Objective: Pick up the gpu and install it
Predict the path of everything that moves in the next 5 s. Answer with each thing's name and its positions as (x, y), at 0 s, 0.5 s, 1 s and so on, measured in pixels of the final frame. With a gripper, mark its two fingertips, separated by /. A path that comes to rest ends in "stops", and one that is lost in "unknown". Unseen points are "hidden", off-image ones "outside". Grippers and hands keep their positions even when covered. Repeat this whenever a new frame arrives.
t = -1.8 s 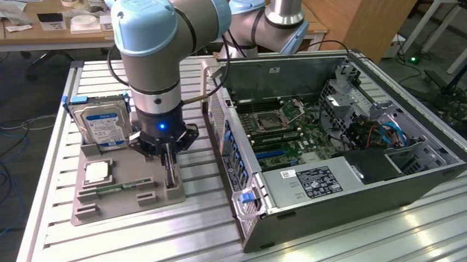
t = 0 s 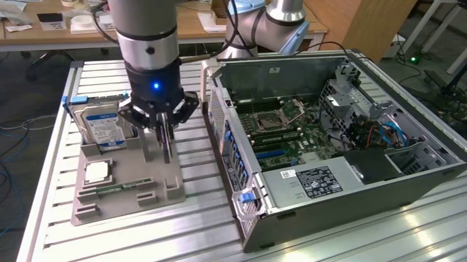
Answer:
black graphics card: (164, 134) (163, 127) (162, 119) (161, 111) (159, 100) (158, 90) (162, 88) (167, 87) (175, 85) (186, 84) (197, 83)
gripper: (169, 138)/(160, 139) (168, 130)/(158, 131) (167, 121)/(157, 123) (166, 112)/(156, 113) (165, 102)/(154, 104) (164, 92)/(152, 93) (164, 89)/(152, 90) (170, 88)/(158, 90) (179, 88)/(167, 89) (187, 87)/(176, 88) (198, 86)/(187, 87)

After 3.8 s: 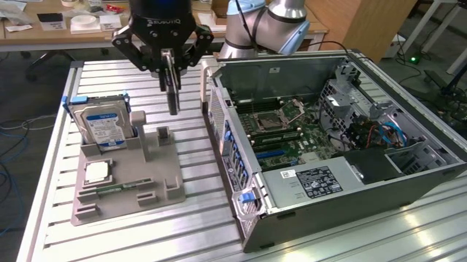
black graphics card: (170, 86) (181, 85) (193, 84) (204, 82) (216, 81) (227, 80) (236, 79) (244, 78) (251, 78) (258, 78) (267, 77)
gripper: (175, 88)/(164, 89) (184, 87)/(172, 88) (193, 87)/(182, 88) (206, 85)/(196, 86) (218, 84)/(207, 85) (228, 84)/(218, 85) (237, 83)/(227, 84) (244, 82)/(235, 83) (251, 82)/(241, 83) (258, 83)/(248, 84) (264, 82)/(254, 83)

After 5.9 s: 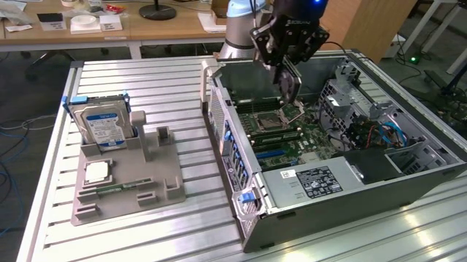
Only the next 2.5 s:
black graphics card: (285, 76) (295, 76) (304, 75) (312, 74) (318, 73) (323, 73)
gripper: (281, 81)/(272, 82) (290, 80)/(281, 81) (299, 79)/(291, 80) (308, 79)/(299, 80) (316, 78)/(308, 79) (319, 78)/(311, 79)

